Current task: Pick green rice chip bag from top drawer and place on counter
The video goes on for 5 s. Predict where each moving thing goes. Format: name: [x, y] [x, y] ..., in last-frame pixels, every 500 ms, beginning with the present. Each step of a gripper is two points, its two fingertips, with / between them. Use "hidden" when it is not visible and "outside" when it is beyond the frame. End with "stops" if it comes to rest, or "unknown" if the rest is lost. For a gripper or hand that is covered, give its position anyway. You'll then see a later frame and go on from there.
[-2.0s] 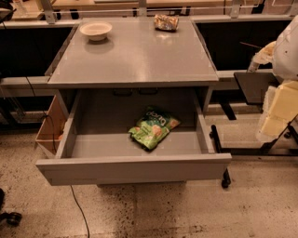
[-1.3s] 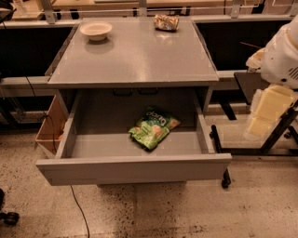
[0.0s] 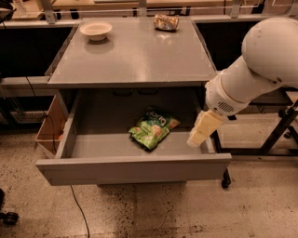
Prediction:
green rice chip bag: [154, 128] [154, 128] [154, 128] [154, 128] [154, 128] [153, 127] [151, 126] [153, 125] [154, 125] [157, 125] [167, 123]
robot gripper with yellow fingers: [191, 144]/[207, 90] [176, 146]/[195, 99] [158, 145]/[180, 109] [147, 142]/[168, 112] [136, 139]/[155, 116] [132, 139]/[147, 119] [132, 137]/[141, 124] [136, 136]/[141, 127] [139, 133]/[143, 126] [143, 130]/[147, 123] [154, 129]/[158, 122]

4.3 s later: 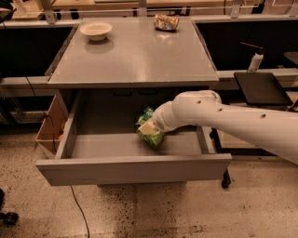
green rice chip bag: [154, 125] [164, 123] [173, 122] [182, 118] [188, 108] [192, 105] [190, 116] [197, 108] [203, 96] [203, 88] [201, 79]
robot gripper with yellow fingers: [140, 130]/[144, 124] [151, 129]/[155, 123] [162, 128]/[165, 122] [171, 124]/[174, 118] [178, 114]/[181, 108] [182, 110]/[185, 104] [182, 119]/[184, 113] [189, 112]/[191, 105] [194, 100]/[197, 93] [193, 92]/[196, 85] [192, 82]/[195, 75]

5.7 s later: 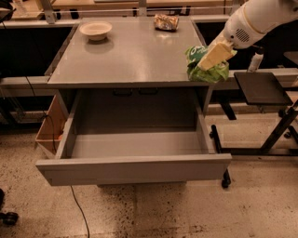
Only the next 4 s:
green rice chip bag: [209, 64] [196, 63] [185, 57] [176, 53] [173, 54] [171, 54] [172, 53] [172, 50] [172, 49]
robot gripper with yellow fingers: [200, 67]/[202, 61] [188, 67]/[190, 61] [176, 62]/[179, 56] [168, 57]/[171, 51] [164, 58]/[167, 52] [162, 59]/[166, 52] [160, 59]/[166, 47] [159, 68]/[177, 40] [169, 75]/[187, 44]

